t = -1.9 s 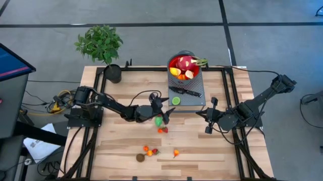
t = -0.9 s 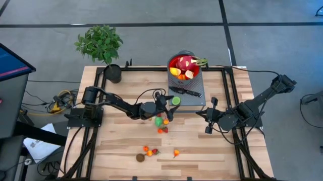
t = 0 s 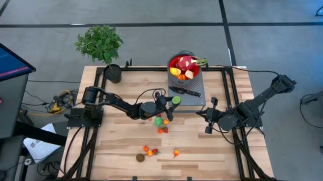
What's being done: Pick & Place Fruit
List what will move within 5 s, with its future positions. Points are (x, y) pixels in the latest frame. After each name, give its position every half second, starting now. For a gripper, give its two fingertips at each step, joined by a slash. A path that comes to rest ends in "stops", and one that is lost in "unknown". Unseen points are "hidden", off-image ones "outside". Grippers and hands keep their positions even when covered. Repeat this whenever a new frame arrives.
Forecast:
green lime half: (176, 100) (174, 93) (172, 87) (172, 79) (173, 69) (175, 69) (177, 70) (180, 71) (181, 73) (183, 75) (183, 75)
robot's left gripper: (175, 98)/(179, 104) (175, 98)/(179, 104) (174, 92)/(179, 98) (169, 74)/(173, 80) (172, 67)/(177, 72) (176, 69)/(181, 74) (178, 68)/(183, 73) (177, 68)/(183, 73) (176, 67)/(183, 73) (174, 68)/(180, 74) (175, 71)/(178, 74)
robot's right gripper: (196, 112)/(196, 112) (196, 112)/(196, 112) (196, 112)/(196, 112) (196, 109)/(196, 109) (195, 104)/(195, 104) (195, 101)/(195, 101) (195, 101)/(195, 101) (195, 101)/(195, 101) (195, 102)/(195, 102) (195, 104)/(195, 104) (195, 104)/(195, 104)

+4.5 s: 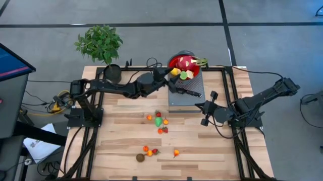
robot's left gripper: (174, 68)/(180, 74) (175, 71)/(178, 74) (175, 71)/(178, 74) (179, 76)/(181, 79) (173, 84)/(174, 85) (163, 105)/(163, 105) (158, 122)/(158, 123) (156, 127)/(156, 128) (155, 126)/(155, 127) (159, 131)/(159, 131) (160, 134)/(160, 134)

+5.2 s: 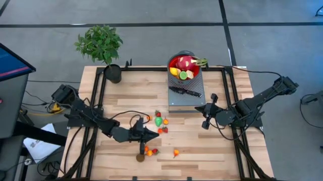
robot's left gripper: (159, 135)/(159, 135) (156, 130)/(156, 130) (154, 122)/(154, 122) (154, 114)/(154, 114) (150, 111)/(152, 118) (146, 112)/(149, 120) (147, 113)/(150, 120) (149, 114)/(151, 121) (150, 115)/(152, 120) stops

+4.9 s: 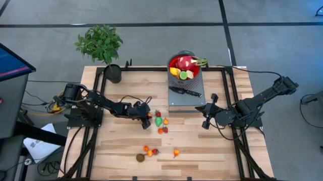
small yellow-orange pepper: (149, 116) (148, 105) (146, 95) (155, 86) (165, 76) (174, 67) hidden hidden hidden hidden (174, 67)
robot's left gripper: (150, 115)/(151, 118) (152, 109)/(154, 112) (149, 94)/(150, 97) (154, 86)/(155, 89) (164, 72)/(166, 75) (176, 65)/(178, 68) (176, 62)/(178, 64) (175, 60)/(178, 63) (177, 61)/(180, 64) (169, 79)/(170, 79) (163, 104)/(163, 104)
robot's right gripper: (195, 107)/(195, 107) (195, 107)/(195, 107) (194, 102)/(194, 102) (194, 90)/(194, 90) (198, 90)/(198, 90) (200, 92)/(200, 92) (200, 92)/(200, 92) (200, 92)/(200, 92) (200, 92)/(200, 92) (199, 99)/(199, 99) (199, 106)/(199, 106)

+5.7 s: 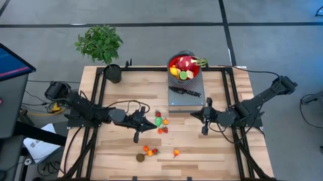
small red-orange pepper: (160, 131) (160, 131) (160, 131) (160, 131) (160, 131) (160, 131) (160, 131) (160, 131) (160, 131) (160, 131) (160, 123)
robot's left gripper: (157, 127)/(157, 127) (155, 129)/(155, 129) (160, 133)/(160, 133) (160, 128)/(161, 131) (160, 123)/(162, 133) (157, 123)/(159, 133) (158, 127)/(160, 135) (161, 129)/(163, 137) (161, 128)/(163, 136) (161, 130)/(163, 134) (163, 130)/(164, 134)

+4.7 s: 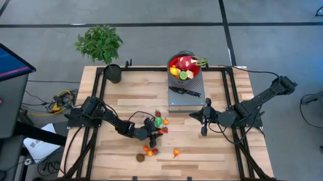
small red-orange pepper: (160, 131) (160, 118) (160, 102) (158, 88) (167, 91) (170, 88) (171, 87) (172, 89) stops
robot's left gripper: (161, 131)/(163, 135) (164, 127)/(165, 131) (162, 101)/(163, 104) (161, 87)/(163, 90) (170, 90)/(171, 93) (174, 85)/(175, 87) (174, 85)/(175, 87) (174, 87)/(175, 89) stops
robot's right gripper: (189, 115)/(189, 115) (189, 115)/(189, 115) (188, 110)/(188, 110) (186, 95)/(186, 95) (186, 98)/(186, 98) (185, 97)/(185, 97) (178, 104)/(182, 92) (169, 100)/(175, 87) (167, 99)/(171, 88) (168, 95)/(171, 88) (169, 94)/(171, 89)

